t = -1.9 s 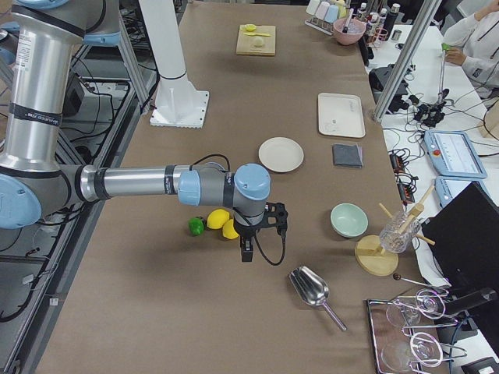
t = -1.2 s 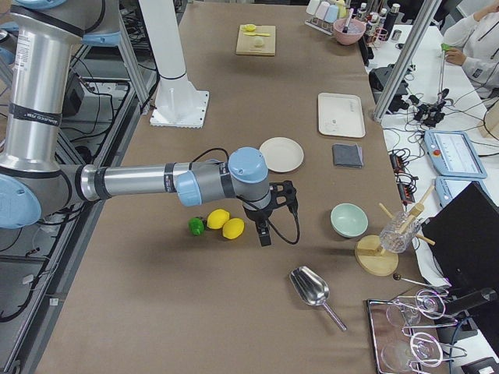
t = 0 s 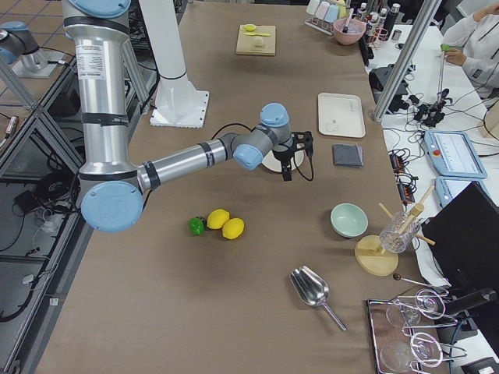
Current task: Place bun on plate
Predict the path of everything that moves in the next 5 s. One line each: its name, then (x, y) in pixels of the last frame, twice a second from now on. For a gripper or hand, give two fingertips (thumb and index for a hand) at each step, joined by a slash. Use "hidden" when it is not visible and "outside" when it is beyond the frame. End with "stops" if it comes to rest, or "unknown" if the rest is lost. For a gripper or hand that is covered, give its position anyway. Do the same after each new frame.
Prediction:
round cream plate: (281, 154) (281, 154) (281, 154) (281, 151) (282, 145) (280, 126) (273, 113) (267, 102) stops
robot's left gripper: outside outside outside outside outside outside outside outside outside (279, 16)/(277, 21) (269, 30)/(266, 36)
robot's right gripper: (288, 160)/(289, 180) (283, 160)/(284, 178) (282, 168)/(282, 183) (281, 168)/(281, 172) (280, 162)/(280, 162) (276, 135)/(276, 136) (264, 113)/(264, 113) (262, 111)/(262, 113) (274, 99)/(270, 113) (289, 107)/(286, 123) (285, 137)/(286, 155)

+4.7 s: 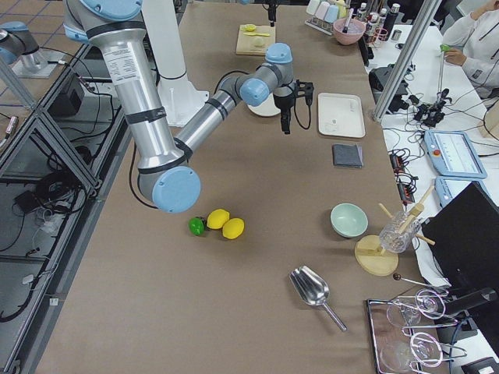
small pale bun: (258, 42) (258, 42) (258, 42) (258, 42) (258, 42) (260, 53) (263, 72) (266, 90) (267, 99) stops
robot's left gripper: (275, 22)/(273, 27) (267, 33)/(264, 39) (264, 38)/(261, 44) (262, 41)/(260, 44) (262, 42)/(261, 44) (273, 54)/(272, 55) (274, 79)/(274, 81) (274, 95)/(274, 98) (270, 100)/(269, 104) (271, 93)/(270, 100) (284, 62)/(283, 71)
robot's right gripper: (289, 117)/(288, 134) (285, 141)/(286, 159) (285, 143)/(286, 162) (285, 143)/(286, 162) (285, 143)/(286, 161) (284, 144)/(286, 163) (281, 152)/(282, 171) (270, 173)/(272, 194) (258, 195)/(259, 218) (252, 205)/(253, 229) (243, 219)/(242, 244)

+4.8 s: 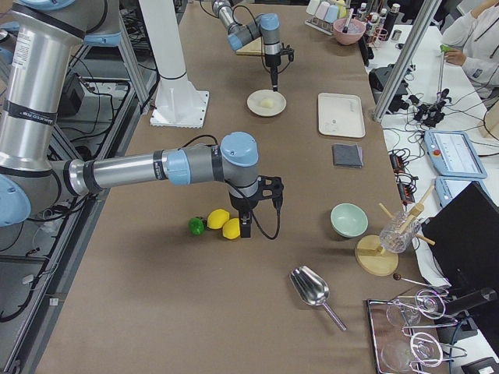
reacher stick with green handle: (441, 73) (445, 73) (449, 73) (448, 73) (448, 70) (431, 67) stops
hand on the right: (448, 50)/(444, 55) (454, 47)/(450, 52) (460, 45)/(456, 50) (459, 45)/(455, 50) (454, 47)/(450, 51) (451, 47)/(446, 52) stops
hand on the left: outside outside (489, 11)/(494, 9) (458, 37)/(454, 44) (453, 39)/(449, 47) stops
robot's left gripper: (278, 78)/(277, 86) (295, 34)/(293, 44) outside outside outside outside outside outside stops
robot's right gripper: (246, 212)/(245, 238) (241, 225)/(241, 251) stops

